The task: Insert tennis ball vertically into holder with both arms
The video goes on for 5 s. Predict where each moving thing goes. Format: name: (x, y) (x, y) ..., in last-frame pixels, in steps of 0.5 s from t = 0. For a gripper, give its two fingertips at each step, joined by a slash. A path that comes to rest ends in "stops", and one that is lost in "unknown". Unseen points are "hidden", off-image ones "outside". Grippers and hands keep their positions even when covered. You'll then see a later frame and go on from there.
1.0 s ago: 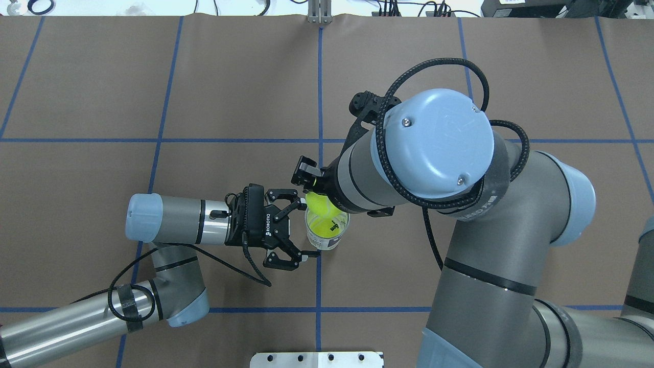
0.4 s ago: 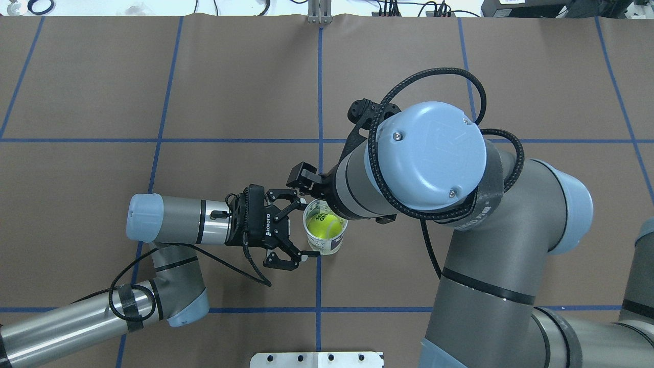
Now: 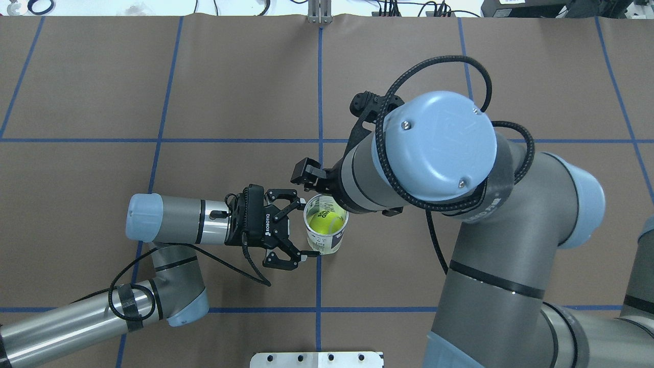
robot's left gripper: (317, 211)/(318, 253) (315, 209)/(316, 252) (292, 192)/(291, 235) (238, 145)/(240, 186) (159, 84)/(172, 123) (99, 34)/(124, 73) (70, 11)/(104, 50) (54, 1)/(92, 39) (41, 7)/(78, 42) outside outside
robot's right gripper: (308, 186)/(359, 204) (364, 130)/(417, 145) (456, 62)/(507, 70) (552, 38)/(603, 36) (601, 45)/(653, 39) (605, 43)/outside (607, 39)/outside (608, 39)/outside (613, 40)/outside (632, 53)/outside outside

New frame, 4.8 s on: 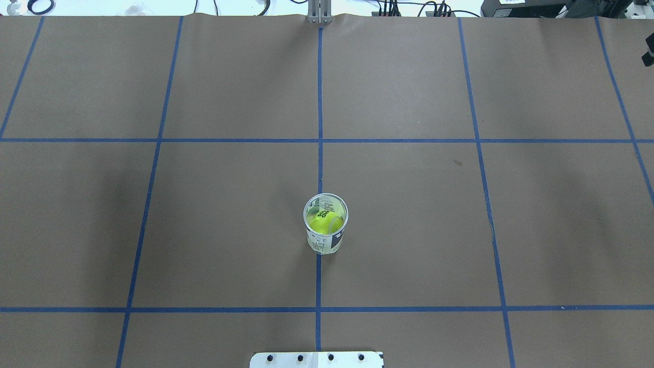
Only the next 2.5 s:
robot's right gripper: (649, 64)/outside outside outside outside outside outside

